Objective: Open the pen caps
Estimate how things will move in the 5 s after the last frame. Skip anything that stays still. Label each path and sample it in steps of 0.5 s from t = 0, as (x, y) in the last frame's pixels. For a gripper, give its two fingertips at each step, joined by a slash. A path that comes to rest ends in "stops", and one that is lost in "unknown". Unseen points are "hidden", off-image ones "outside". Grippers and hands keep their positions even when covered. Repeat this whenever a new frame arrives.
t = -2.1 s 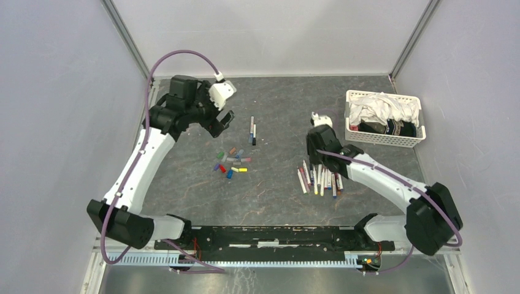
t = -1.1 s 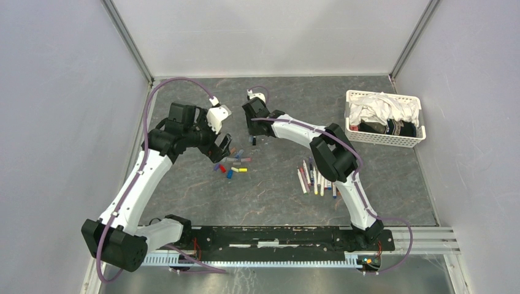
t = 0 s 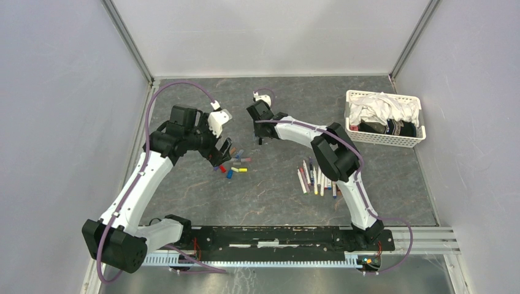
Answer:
white marker with black tip: (261, 134) (261, 139) (240, 136) (240, 136) (241, 141) (241, 154) (255, 163) (268, 173) (306, 175) (312, 171) (310, 172)
black pen cap: (260, 141) (262, 148) (241, 149) (238, 149) (236, 148) hidden hidden hidden hidden hidden (238, 166)
robot's left gripper: (217, 140)/(231, 157) (220, 140)/(234, 157) (235, 147)/(244, 160) (239, 153)/(239, 154) (230, 155)/(230, 155) (232, 171)/(232, 171) (231, 170)/(231, 171) (228, 167)/(228, 167) (229, 164)/(229, 164) (233, 159)/(234, 167) (227, 120)/(237, 141)
robot's right gripper: (262, 131)/(264, 131) (271, 139)/(271, 139) (240, 135)/(240, 135) (242, 135)/(242, 135) (249, 133)/(260, 134) (240, 159)/(249, 158) (242, 171)/(243, 171) (265, 176)/(265, 176) (304, 172)/(304, 172) (313, 169)/(314, 168) (312, 171)/(315, 171)

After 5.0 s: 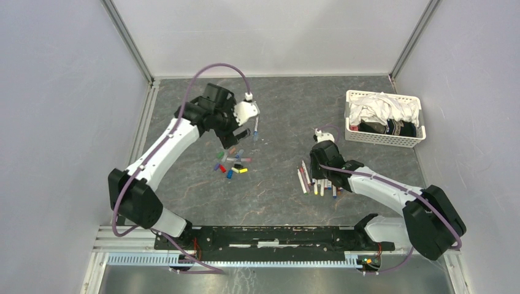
white and blue pen: (256, 128) (256, 128) (256, 128) (256, 128) (256, 128) (269, 137) (259, 138) (236, 135) (238, 144) (240, 151) hidden
robot's left gripper: (228, 122)/(238, 143) (220, 116)/(233, 136) (216, 115)/(230, 134) (210, 123)/(226, 140) (211, 127)/(227, 145) (214, 133)/(229, 150) (227, 142)/(239, 156) (234, 144)/(241, 153) (236, 151)/(236, 151) (225, 167)/(225, 167) (224, 173)/(224, 173)
robot's right gripper: (312, 171)/(316, 170) (310, 176)/(310, 176) (275, 142)/(286, 141) (255, 129)/(266, 127) (256, 126)/(260, 125) (279, 140)/(279, 140) (252, 130)/(252, 130) (236, 130)/(236, 130) (240, 133)/(245, 133) (248, 126)/(259, 124) (237, 171)/(244, 167)

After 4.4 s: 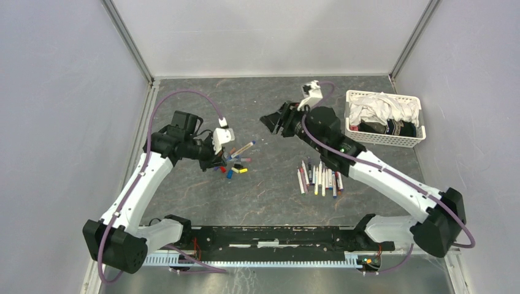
white and blue pen: (240, 151) hidden hidden (243, 173) (243, 173) (242, 174) (243, 174) (243, 174) (256, 176) (280, 181) (294, 200)
robot's left gripper: (226, 163)/(226, 163) (224, 172)/(224, 172) (223, 171)/(222, 175) (228, 166)/(226, 181) (230, 173)/(229, 175) (229, 175)/(229, 177) (230, 173)/(229, 180) (230, 174)/(230, 177) (227, 176)/(227, 179) (232, 168)/(232, 171) (215, 162)/(215, 162)
robot's right gripper: (261, 119)/(272, 118) (239, 166)/(247, 162) (236, 180)/(236, 180) (238, 181)/(238, 181) (237, 180)/(238, 179) (236, 179)/(236, 179) (235, 179)/(235, 179) (236, 179)/(236, 179) (229, 181)/(229, 181) (240, 177)/(240, 176) (288, 203)/(288, 203)

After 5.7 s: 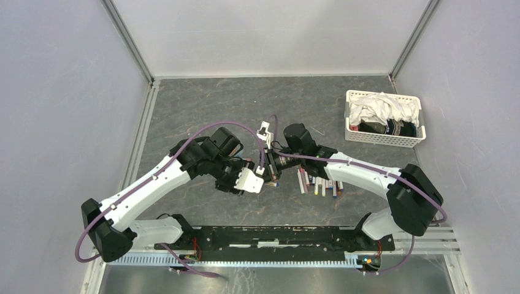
white and blue pen: (259, 181) (258, 180) (257, 180) (255, 179) (252, 178) (249, 178) (266, 185) (266, 184) (253, 177) (249, 177) (259, 183)
robot's left gripper: (244, 175)/(238, 190) (244, 177)/(243, 181) (244, 175)/(241, 183) (243, 176)/(242, 179) (240, 177)/(240, 179) (235, 175)/(235, 178) (217, 145)/(217, 145) (240, 165)/(234, 186) (240, 175)/(239, 178) (239, 175)/(238, 177) (230, 171)/(230, 174)
robot's right gripper: (250, 185)/(250, 185) (247, 185)/(247, 185) (246, 184)/(246, 184) (244, 182)/(244, 182) (241, 185)/(241, 185) (237, 182)/(237, 182) (275, 197)/(276, 197) (250, 184)/(251, 184) (241, 181)/(242, 181) (237, 181)/(238, 181) (230, 179)/(230, 179)

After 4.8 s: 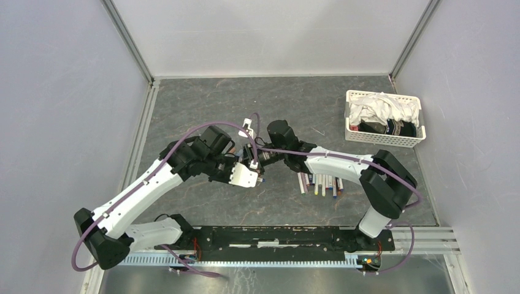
white and blue pen: (246, 176) (285, 196) (287, 190) (274, 186) (260, 182) (262, 184) (268, 189) (268, 190) (267, 190) (264, 189) (262, 187)
robot's left gripper: (234, 174)/(234, 176) (183, 147)/(183, 147) (235, 159)/(231, 173) (246, 169)/(243, 181) (247, 177)/(247, 178) (251, 187)/(250, 188) (253, 189)/(253, 191) (249, 174)/(245, 197) (248, 172)/(243, 191) (249, 177)/(246, 189) (248, 183)/(248, 185)
robot's right gripper: (233, 182)/(233, 182) (291, 204)/(292, 203) (271, 187)/(272, 187) (254, 186)/(255, 186) (249, 187)/(250, 186) (257, 182)/(259, 178) (262, 188)/(262, 186) (262, 187)/(262, 187) (261, 189)/(261, 189) (257, 186)/(257, 186) (257, 184)/(257, 184)

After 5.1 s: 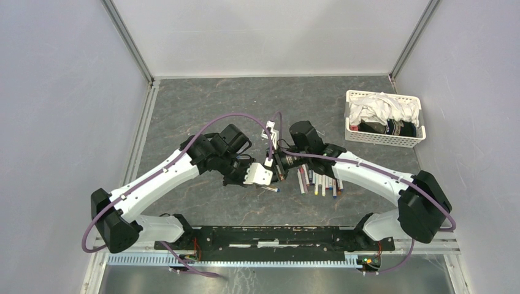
white and blue pen: (262, 187) (263, 188) (262, 187) (259, 184) (260, 182) (256, 180) (265, 197) (301, 224) (301, 191) (315, 176) (320, 174)
robot's left gripper: (248, 184)/(247, 185) (249, 184)/(248, 186) (247, 185)/(247, 186) (245, 178)/(245, 180) (247, 175)/(247, 177) (239, 177)/(238, 179) (232, 177)/(231, 178) (220, 168)/(219, 170) (235, 165)/(235, 166) (238, 157)/(239, 159) (240, 152)/(246, 163)
robot's right gripper: (257, 184)/(257, 184) (251, 187)/(253, 186) (248, 189)/(248, 189) (245, 182)/(245, 182) (248, 179)/(248, 178) (238, 180)/(239, 180) (239, 191)/(239, 190) (282, 226)/(282, 226) (290, 188)/(290, 188) (311, 165)/(311, 165) (314, 163)/(315, 163)

